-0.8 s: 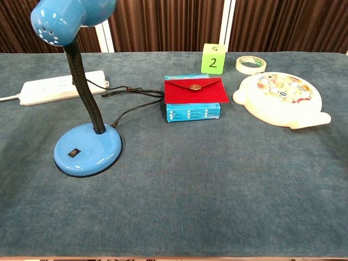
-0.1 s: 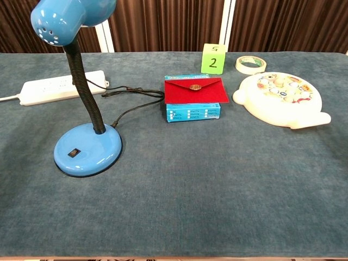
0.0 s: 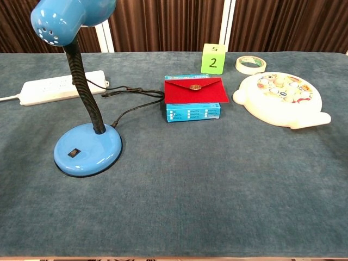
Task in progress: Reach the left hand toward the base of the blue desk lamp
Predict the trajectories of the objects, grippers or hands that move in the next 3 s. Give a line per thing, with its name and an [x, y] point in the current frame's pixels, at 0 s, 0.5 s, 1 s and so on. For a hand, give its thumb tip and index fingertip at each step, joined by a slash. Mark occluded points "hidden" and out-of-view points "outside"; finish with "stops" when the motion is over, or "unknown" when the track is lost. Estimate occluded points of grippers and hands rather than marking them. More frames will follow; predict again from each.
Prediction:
left robot hand: outside outside outside [21, 183]/[60, 148] [35, 185]/[74, 151] [38, 180]/[75, 145] [37, 173]/[71, 137]

